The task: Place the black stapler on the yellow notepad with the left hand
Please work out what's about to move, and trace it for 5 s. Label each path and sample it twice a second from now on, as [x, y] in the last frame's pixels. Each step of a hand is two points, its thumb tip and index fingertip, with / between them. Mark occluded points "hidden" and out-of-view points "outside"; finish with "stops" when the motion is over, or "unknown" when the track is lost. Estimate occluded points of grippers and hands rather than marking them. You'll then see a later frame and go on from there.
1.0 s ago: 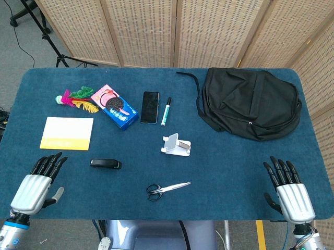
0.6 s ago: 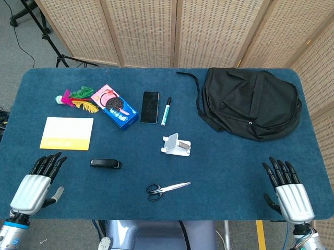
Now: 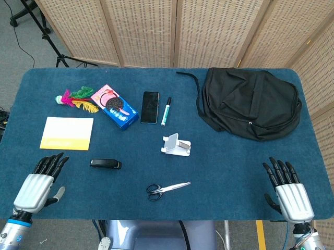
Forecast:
black stapler: [105, 164] [105, 164] [105, 164] [105, 164] [105, 164] [105, 163] [100, 159] [88, 146] [70, 135] [63, 135] [65, 138]
left robot hand: [64, 187]/[68, 157] [69, 184]/[74, 155] [85, 173]/[92, 147] [98, 171]/[106, 151] [100, 170]/[108, 155] [101, 167]/[107, 157] [97, 163]/[102, 154] [85, 150]/[89, 142] [67, 139]/[71, 130] [61, 139]/[63, 130] [62, 141]/[65, 130]

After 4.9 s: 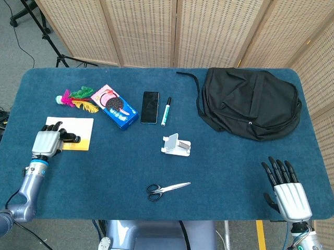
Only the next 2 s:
left robot hand: [62, 141]/[65, 132] [64, 143]/[67, 119] [72, 143]/[74, 115] [75, 168]/[78, 139] [77, 183]/[80, 153]

